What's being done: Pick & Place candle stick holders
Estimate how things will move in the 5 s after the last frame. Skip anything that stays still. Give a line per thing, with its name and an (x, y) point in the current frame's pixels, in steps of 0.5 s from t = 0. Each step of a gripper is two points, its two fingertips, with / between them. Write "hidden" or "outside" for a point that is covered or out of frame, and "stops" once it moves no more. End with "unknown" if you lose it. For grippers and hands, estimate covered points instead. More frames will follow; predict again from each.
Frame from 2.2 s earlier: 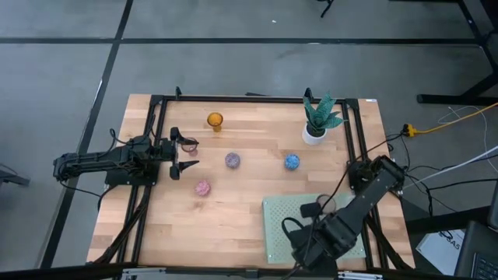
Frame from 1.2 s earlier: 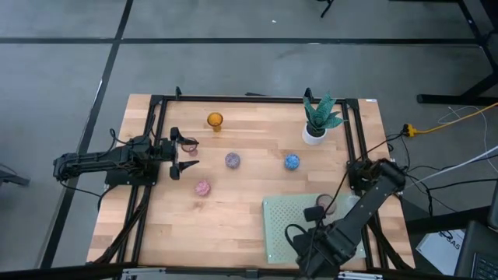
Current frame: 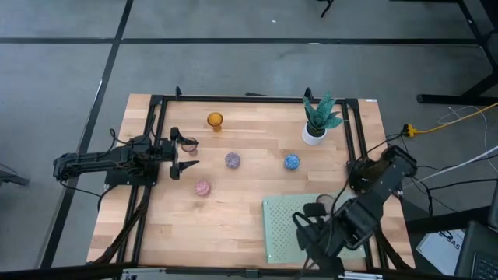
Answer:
blue patterned candle holder: (292, 161) (292, 161) (292, 161) (292, 161) (292, 161) (292, 161) (292, 161) (291, 160) (286, 154) (281, 150) (283, 166)
robot's right gripper: (310, 246)/(309, 242) (288, 237)/(282, 220) (265, 175)/(269, 159) (278, 164)/(286, 151) (290, 166)/(297, 154) (289, 168)/(297, 152) (288, 171)/(294, 155) (289, 170)/(294, 158) (285, 164)/(290, 151) (279, 157)/(285, 145) (280, 173)/(283, 158)

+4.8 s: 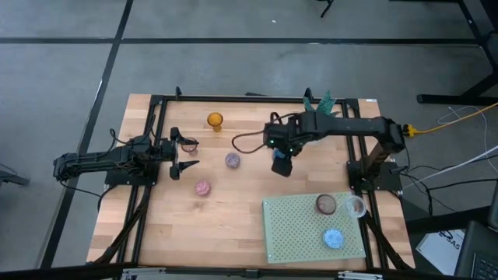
light blue candle holder: (333, 238) (333, 238) (333, 238) (333, 238) (333, 238) (334, 238) (334, 238) (334, 238) (334, 238) (338, 239) (343, 239)
blue patterned candle holder: (280, 154) (287, 184) (299, 205) hidden hidden hidden hidden hidden hidden hidden hidden
robot's right gripper: (279, 164)/(284, 150) (287, 192)/(285, 175) (297, 215)/(290, 198) (301, 232)/(291, 216) (303, 237)/(291, 222) (307, 243)/(294, 228) (313, 247)/(297, 226) (299, 251)/(287, 227) (289, 245)/(285, 226) (302, 236)/(300, 229) (313, 241)/(312, 234)

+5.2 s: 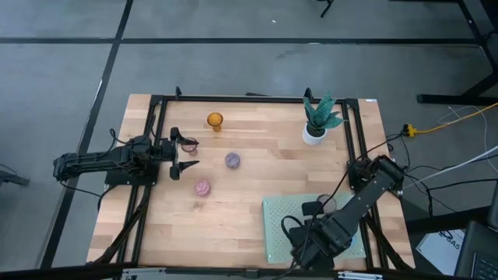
purple patterned candle holder: (233, 160) (233, 160) (233, 160) (233, 160) (233, 160) (233, 160) (233, 160) (236, 157) (240, 154) (251, 155) (271, 185)
robot's right gripper: (311, 238)/(310, 231) (285, 222)/(283, 214) (250, 191)/(246, 170) (234, 162)/(233, 143) (227, 164)/(227, 147) (229, 167)/(229, 149) (230, 169)/(230, 154) (233, 167)/(233, 154) (239, 163)/(239, 149) (250, 162)/(251, 147) (270, 192)/(268, 174)

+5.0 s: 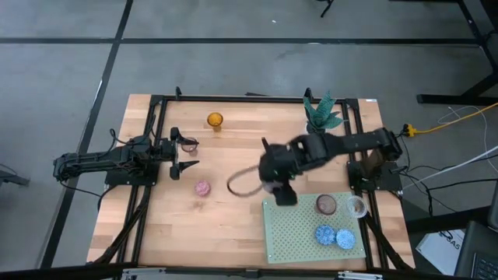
purple patterned candle holder: (271, 185) (285, 208) hidden hidden hidden hidden hidden (304, 247) stops
robot's right gripper: (270, 192)/(268, 174) (290, 229)/(284, 210) (298, 242)/(295, 222) (300, 251)/(298, 232) (305, 260)/(301, 234) (301, 256)/(296, 230) (281, 240)/(272, 215) (248, 188)/(242, 164) (222, 147)/(221, 125) (222, 134)/(225, 115) (223, 133)/(226, 115)

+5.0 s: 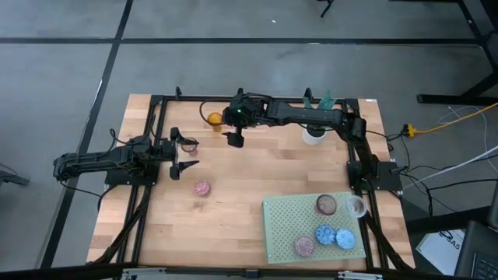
robot's left gripper: (200, 144)/(200, 161) (198, 140)/(198, 156) (193, 132)/(189, 144) (215, 133)/(214, 148) (225, 117)/(228, 132) (227, 106)/(229, 123) (222, 87)/(231, 100) (225, 89)/(233, 103) (216, 104)/(219, 118) (212, 115)/(213, 130) (216, 118)/(216, 133)
robot's right gripper: (223, 133)/(226, 115) (220, 134)/(224, 115) (237, 137)/(237, 119) (264, 146)/(261, 127) (282, 162)/(277, 141) (307, 164)/(299, 143) (313, 159)/(310, 139) (319, 162)/(317, 141) (314, 163)/(313, 143) (313, 164)/(312, 146) (312, 165)/(311, 146)

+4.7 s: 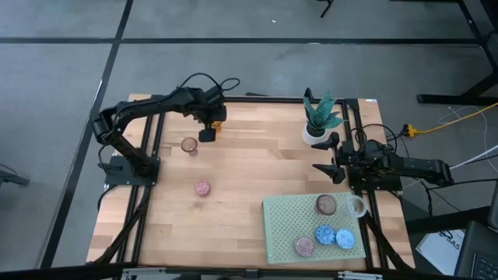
amber glass candle holder: (216, 121) (216, 121) (216, 121) (220, 123) (233, 126) (245, 129) (259, 149) (272, 185) (280, 197) hidden hidden
robot's left gripper: (215, 116)/(215, 132) (216, 119)/(216, 134) (216, 122)/(217, 131) (216, 127)/(216, 128) (228, 122)/(228, 123) (241, 123)/(241, 124) (255, 156)/(254, 157) (269, 188)/(268, 189) (280, 197)/(279, 198) (269, 205)/(268, 206) (253, 203)/(252, 204)

